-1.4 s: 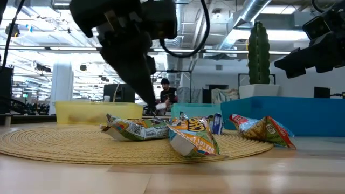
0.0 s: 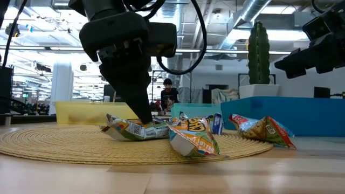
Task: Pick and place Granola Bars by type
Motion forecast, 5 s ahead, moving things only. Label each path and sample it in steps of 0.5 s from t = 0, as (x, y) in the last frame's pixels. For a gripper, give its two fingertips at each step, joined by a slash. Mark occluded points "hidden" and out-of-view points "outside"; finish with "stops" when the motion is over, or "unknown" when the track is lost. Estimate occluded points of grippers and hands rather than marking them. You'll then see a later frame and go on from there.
green and orange granola bar: (139, 129) (139, 129) (138, 128) (140, 128) (164, 111) (204, 66) (215, 38) (213, 31) (203, 45) (193, 60) (186, 80)
left gripper: (147, 124)/(150, 119) (148, 128)/(151, 121) (149, 132)/(152, 124) (151, 132)/(154, 126) (171, 111)/(174, 108) (209, 66)/(211, 63) (218, 39)/(220, 35) (214, 32)/(217, 29) (205, 48)/(207, 45) (195, 64)/(197, 61) (190, 83)/(193, 81)

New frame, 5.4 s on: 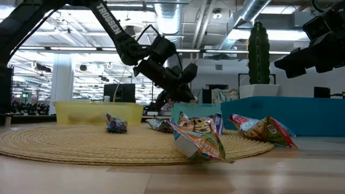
left gripper: (192, 102)/(195, 100) (192, 102)/(195, 100) (192, 102)/(197, 100) (192, 103)/(198, 98) (201, 89)/(207, 83) (210, 62)/(215, 58) (206, 48)/(209, 44) (187, 47)/(192, 42) (162, 60)/(178, 50) (155, 94)/(178, 76) (163, 111)/(189, 92)

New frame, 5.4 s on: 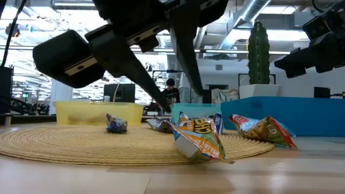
orange and blue granola bar: (198, 139) (198, 139) (201, 141) (204, 145) (207, 144) (208, 141) (209, 137) (212, 109) (209, 112) (203, 122) (192, 139)
left gripper: (170, 112)/(201, 95) (177, 124)/(211, 113) (177, 134)/(206, 123) (180, 147)/(200, 131) (183, 149)/(197, 134) (187, 145)/(197, 133) (191, 141)/(197, 133) (197, 114)/(202, 108) (191, 116)/(196, 110) (185, 121)/(190, 115) (172, 133)/(179, 129)

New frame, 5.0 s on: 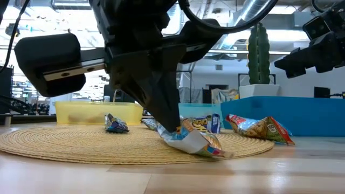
orange and blue granola bar: (192, 139) (191, 138) (194, 137) (198, 138) (209, 136) (211, 136) (210, 136) (209, 136) (207, 136) (203, 135) (202, 134)
left gripper: (172, 133)/(179, 129) (170, 133)/(181, 129) (177, 128)/(197, 118) (169, 137)/(190, 127) (183, 145)/(199, 133) (188, 143)/(197, 134) (187, 142)/(196, 134) (182, 144)/(198, 133) (182, 134)/(204, 120) (191, 120)/(217, 106) (203, 134)/(233, 116)

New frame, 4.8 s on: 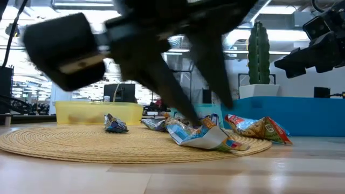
orange and blue granola bar: (203, 135) (201, 133) (201, 130) (204, 118) (207, 107) (209, 86) (209, 41) (212, 38) (205, 56) (193, 71) (182, 85)
left gripper: (198, 126)/(230, 108) (207, 142)/(235, 125) (206, 142)/(228, 129) (213, 127)/(231, 116) (221, 113)/(233, 103) (228, 88)/(235, 80) (233, 32)/(238, 26) (233, 29)/(237, 24) (224, 50)/(228, 47) (211, 69)/(214, 66) (189, 89)/(192, 87)

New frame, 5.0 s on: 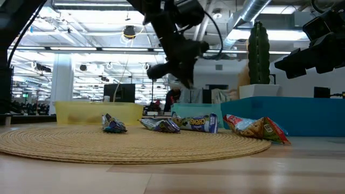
orange and blue granola bar: (182, 85) (187, 107) hidden hidden hidden hidden hidden hidden hidden hidden hidden
left gripper: (189, 89)/(192, 87) (188, 103)/(192, 101) (191, 103)/(196, 102) (190, 103)/(199, 100) (197, 89)/(204, 84) (209, 80)/(214, 73) (219, 71)/(227, 64) (216, 68)/(233, 57) (217, 81)/(240, 67) (244, 106)/(263, 92) (250, 125)/(266, 112)

